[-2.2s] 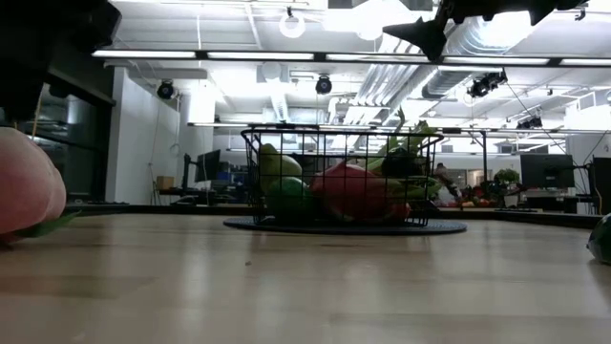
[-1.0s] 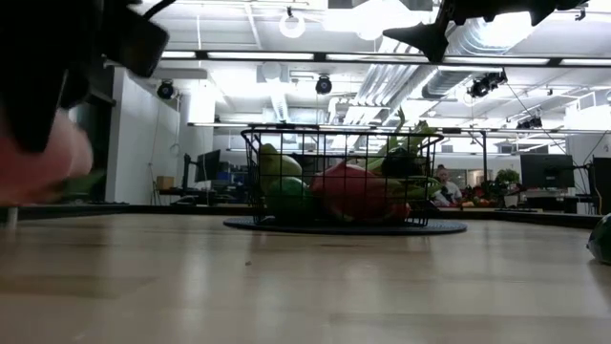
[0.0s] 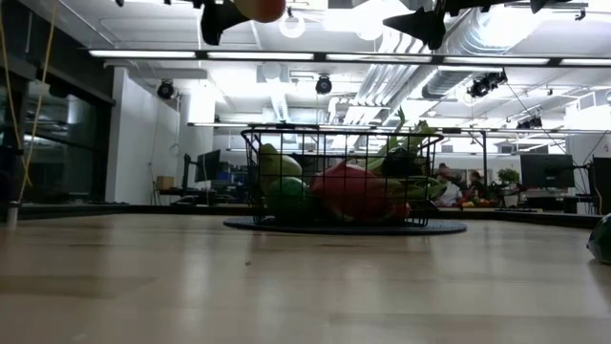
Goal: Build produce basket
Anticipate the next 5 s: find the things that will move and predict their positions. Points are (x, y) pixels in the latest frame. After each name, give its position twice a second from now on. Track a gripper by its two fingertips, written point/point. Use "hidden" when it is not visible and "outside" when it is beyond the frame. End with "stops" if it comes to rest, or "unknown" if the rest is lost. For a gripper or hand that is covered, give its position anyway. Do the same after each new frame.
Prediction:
pink peach: (260, 1) (268, 13) (296, 93) (297, 118) (300, 140) (305, 151) stops
robot's left gripper: (265, 9)/outside (270, 24)/outside (291, 99)/(314, 82) (288, 141)/(318, 126) (285, 141)/(319, 126) (283, 127)/(319, 102) outside outside (225, 6)/outside stops
robot's right gripper: outside/(381, 22) outside/(381, 21) outside/(382, 25) outside/(383, 30) outside/(383, 30) outside/(383, 30) outside/(383, 31) outside/(383, 31) outside/(395, 19) outside outside

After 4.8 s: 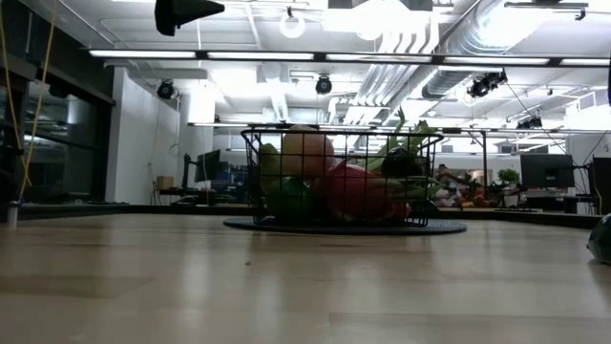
oblong red sweet potato: hidden hidden hidden hidden (470, 58) (393, 42) (372, 11) (361, 40) (350, 69) (349, 103) (348, 138)
robot's right gripper: outside outside outside outside (430, 39)/(426, 66) (370, 11)/(368, 47) outside outside (337, 64)/(344, 76) (338, 132)/(343, 135) (340, 133)/(347, 137)

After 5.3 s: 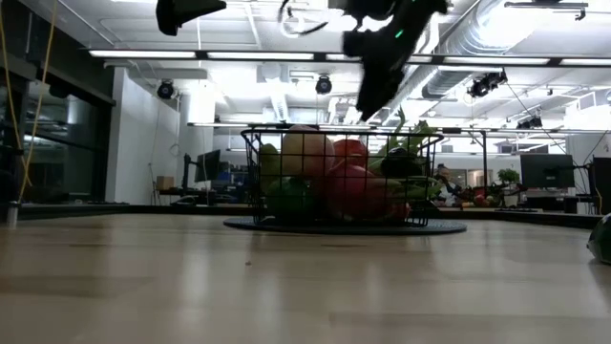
round red pomegranate: hidden hidden hidden hidden hidden hidden hidden hidden hidden (159, 63) (271, 1)
robot's left gripper: (227, 4)/outside (227, 4)/outside (227, 4)/outside (227, 4)/outside (228, 5)/outside (61, 75)/(73, 4) outside outside outside (206, 78)/(202, 51) outside
robot's right gripper: (358, 111)/(363, 120) (407, 20)/(409, 66) outside/(405, 4) outside/(397, 23) outside/(397, 27) outside/(398, 31) (403, 2)/(399, 37) (405, 10)/(401, 44) (403, 16)/(402, 48) stops

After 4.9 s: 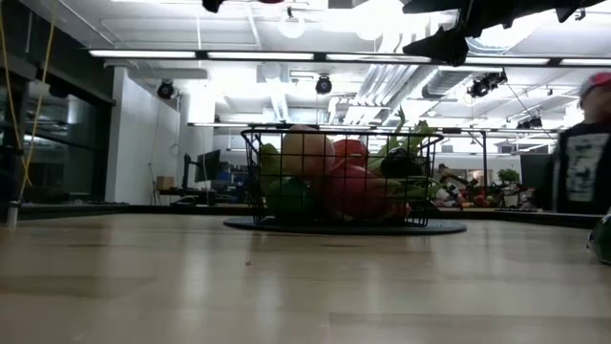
round red pomegranate: (270, 0) (276, 5) (281, 25) (285, 45) (289, 61) hidden hidden hidden hidden hidden hidden
robot's left gripper: outside (275, 15)/outside (275, 15)/outside (273, 24)/outside (280, 85)/(305, 65) (287, 145)/(317, 133) (289, 144)/(319, 133) (287, 138)/(320, 124) (289, 50)/(310, 22) outside (227, 3)/outside
robot's right gripper: (402, 14)/(403, 50) outside/(400, 39) outside/(398, 33) outside/(398, 32) outside/(398, 33) outside/(400, 39) stops

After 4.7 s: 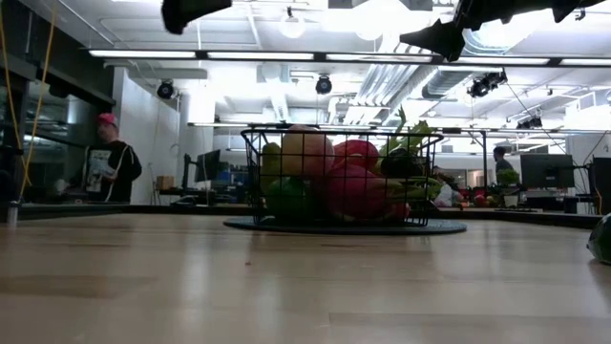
orange-red bell pepper: hidden hidden hidden hidden hidden hidden hidden hidden (537, 0) (476, 3) (375, 8)
robot's left gripper: (234, 1)/outside (227, 3)/outside (227, 4)/outside (226, 8)/outside (225, 15)/outside stops
robot's right gripper: outside/(400, 39) outside/(400, 39) outside/(411, 29) outside outside outside outside outside outside outside/(367, 19) (352, 3)/(344, 47)

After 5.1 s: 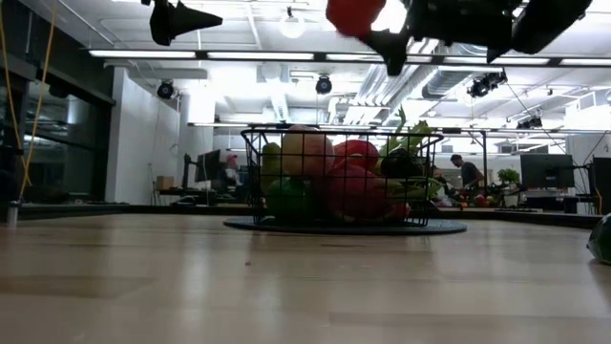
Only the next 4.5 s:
orange-red bell pepper: (355, 9) (339, 0) (356, 84) (359, 107) (363, 131) (362, 135) (360, 136) (364, 137) stops
robot's left gripper: (223, 21)/outside (227, 3)/outside (226, 6)/outside (225, 9)/outside stops
robot's right gripper: outside/(345, 28) outside/(336, 9) (343, 70)/(359, 95) (342, 117)/(369, 138) (344, 122)/(373, 144) (341, 120)/(376, 146) (342, 118)/(376, 147) (343, 122)/(377, 147) (345, 110)/(377, 133) (376, 99)/(390, 111)

